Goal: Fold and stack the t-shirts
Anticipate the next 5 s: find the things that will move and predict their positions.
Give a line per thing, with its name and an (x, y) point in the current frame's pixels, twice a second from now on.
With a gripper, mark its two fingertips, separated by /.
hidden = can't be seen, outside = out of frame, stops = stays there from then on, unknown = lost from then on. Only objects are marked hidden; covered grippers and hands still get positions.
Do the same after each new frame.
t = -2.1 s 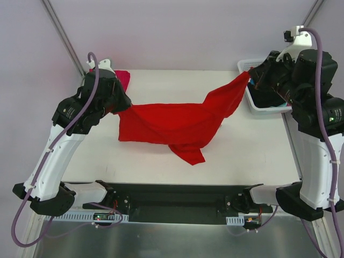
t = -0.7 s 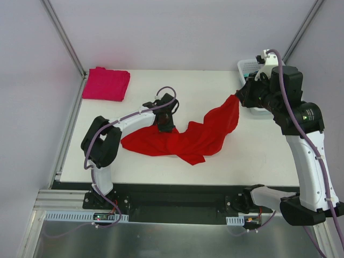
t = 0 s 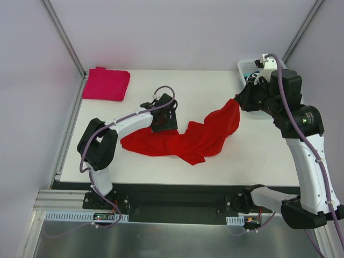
robot's left gripper: (162, 131)/(174, 129) (158, 118)/(169, 113) (154, 122)/(163, 117) (142, 121)/(152, 119) (155, 123)/(161, 122) (154, 120)/(160, 118) (156, 122)/(162, 120) (161, 127)/(164, 125) (158, 125)/(158, 125) (158, 120)/(158, 120) (165, 127)/(165, 127)
robot's right gripper: (237, 97)/(237, 97) (236, 99)/(236, 99) (236, 100)/(236, 100) (237, 104)/(237, 104) (237, 104)/(237, 104) (237, 105)/(237, 105) (237, 105)/(237, 105) (238, 105)/(238, 105) (237, 105)/(237, 105) (237, 104)/(237, 104) (236, 94)/(236, 94)

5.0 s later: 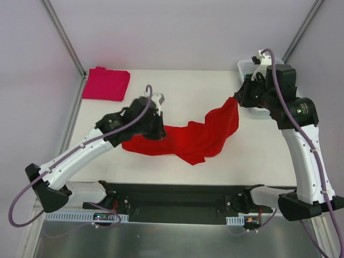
robot's left gripper: (166, 134)/(166, 134) (161, 154)/(161, 154) (154, 152)/(166, 156) (166, 154)/(177, 159) (177, 164)/(182, 166) (168, 160)/(175, 161) (173, 157)/(182, 158) (174, 160)/(183, 160) (171, 160)/(178, 160) (176, 158)/(178, 158) (177, 158)/(177, 158)
robot's right gripper: (236, 95)/(236, 95) (233, 102)/(233, 102) (231, 105)/(231, 105) (230, 108)/(231, 108) (230, 108)/(231, 108) (230, 109)/(230, 109) stops

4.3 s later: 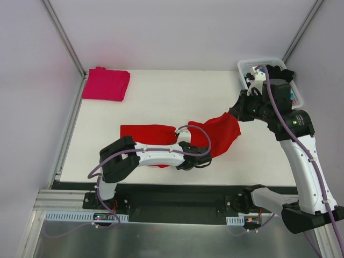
red t-shirt: (184, 140) (184, 139) (184, 138) (184, 132) (183, 122) (183, 112) (192, 105) (197, 106) (189, 110) (180, 114) (185, 117)
robot's left gripper: (174, 158)/(178, 158) (176, 158)/(177, 158) (175, 152)/(175, 152) (144, 111)/(144, 111) (117, 102)/(117, 102) (108, 109)/(108, 109) (111, 104)/(111, 104) (113, 80)/(113, 80) (113, 81)/(113, 81) (105, 77)/(105, 77) (104, 94)/(104, 94)
robot's right gripper: (230, 111)/(230, 111) (230, 111)/(230, 111) (230, 111)/(230, 111) (237, 99)/(237, 99) (257, 77)/(257, 77) (259, 50)/(259, 50) (265, 29)/(265, 29) (262, 34)/(262, 34) (251, 56)/(251, 56) (243, 64)/(243, 64) (256, 67)/(256, 67)

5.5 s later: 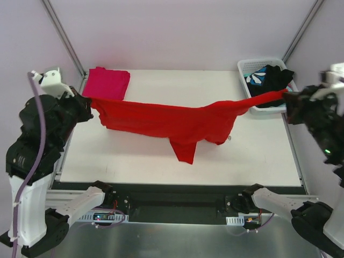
red t-shirt: (180, 121) (174, 137) (182, 131) (202, 111) (207, 104) (195, 107) (216, 110) (194, 118) (204, 110) (202, 118) (198, 136)
robot's left gripper: (90, 97)/(90, 97) (83, 102)/(83, 102) (98, 94)/(98, 94) (101, 80)/(101, 80) (103, 68)/(103, 68) (101, 63)/(101, 63) (94, 88)/(94, 88) (94, 79)/(94, 79) (95, 79)/(95, 79) (87, 88)/(87, 88) (66, 95)/(66, 95)
robot's right gripper: (283, 91)/(283, 91) (272, 86)/(272, 86) (281, 70)/(281, 70) (291, 33)/(291, 33) (284, 25)/(284, 25) (288, 33)/(288, 33) (309, 26)/(309, 26) (291, 28)/(291, 28) (289, 31)/(289, 31) (306, 56)/(306, 56) outside

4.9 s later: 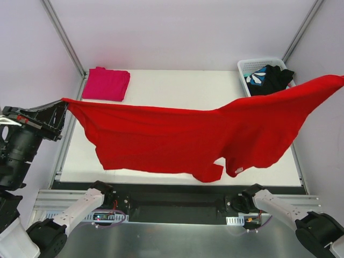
red t-shirt: (199, 134) (190, 147) (180, 104) (193, 55) (174, 97) (177, 124) (180, 120) (186, 76) (180, 75) (166, 139) (178, 137)
robot's left gripper: (68, 95)/(68, 95) (98, 79)/(98, 79) (127, 47)/(127, 47) (115, 34)/(115, 34) (126, 120)/(126, 120) (127, 134)/(127, 134) (132, 119)/(132, 119) (130, 28)/(130, 28) (90, 47)/(90, 47) (30, 73)/(30, 73) (109, 59)/(109, 59)
robot's right gripper: outside (279, 51)/(279, 51) (259, 32)/(259, 32) (268, 9)/(268, 9) (227, 117)/(227, 117) (222, 128)/(222, 128) (226, 117)/(226, 117) (248, 20)/(248, 20) (278, 31)/(278, 31) (296, 48)/(296, 48) (259, 42)/(259, 42)

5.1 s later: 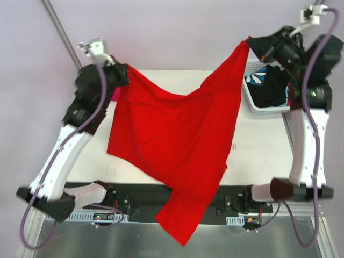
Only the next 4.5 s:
red t-shirt: (182, 135) (181, 103) (178, 85) (172, 110) (174, 116) (178, 115) (179, 117) (183, 105) (192, 71) (199, 76)
robot's left gripper: (126, 64)/(126, 64) (131, 15)/(131, 15) (127, 86)/(127, 86) (127, 116)/(127, 116) (130, 108)/(130, 108) (127, 116)/(127, 116) (115, 118)/(115, 118) (135, 102)/(135, 102) (118, 2)/(118, 2) (104, 35)/(104, 35)
robot's right gripper: (249, 39)/(249, 39) outside (239, 84)/(239, 84) (225, 117)/(225, 117) (237, 108)/(237, 108) (249, 120)/(249, 120) (257, 125)/(257, 125) (238, 94)/(238, 94) (275, 7)/(275, 7) (293, 4)/(293, 4)

